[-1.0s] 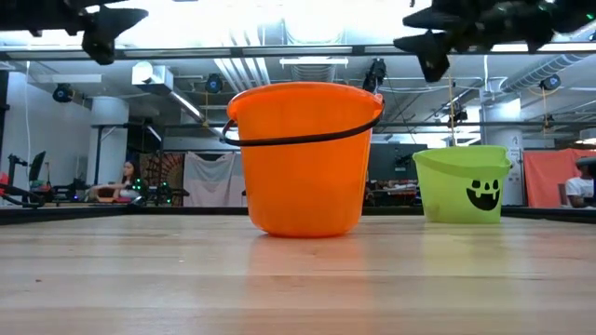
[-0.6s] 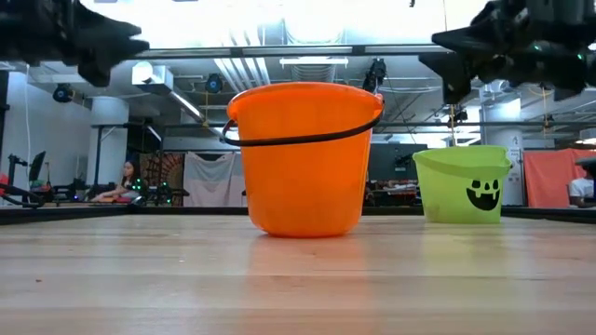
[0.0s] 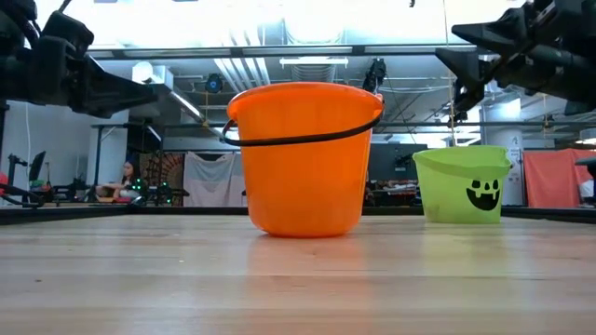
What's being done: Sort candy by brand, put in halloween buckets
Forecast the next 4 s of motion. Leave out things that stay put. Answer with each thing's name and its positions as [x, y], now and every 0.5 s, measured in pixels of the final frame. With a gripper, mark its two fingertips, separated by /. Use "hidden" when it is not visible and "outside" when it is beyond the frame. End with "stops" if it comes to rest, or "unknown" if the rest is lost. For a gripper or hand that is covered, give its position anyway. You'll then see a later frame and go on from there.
robot's left gripper: [157, 97]/[153, 93] [158, 106]/[154, 104] [159, 110]/[155, 108] stops
robot's right gripper: [450, 31]/[436, 50] [456, 26]/[440, 48] [459, 101]/[455, 111] [481, 85]/[468, 94] [479, 86]/[468, 100] stops

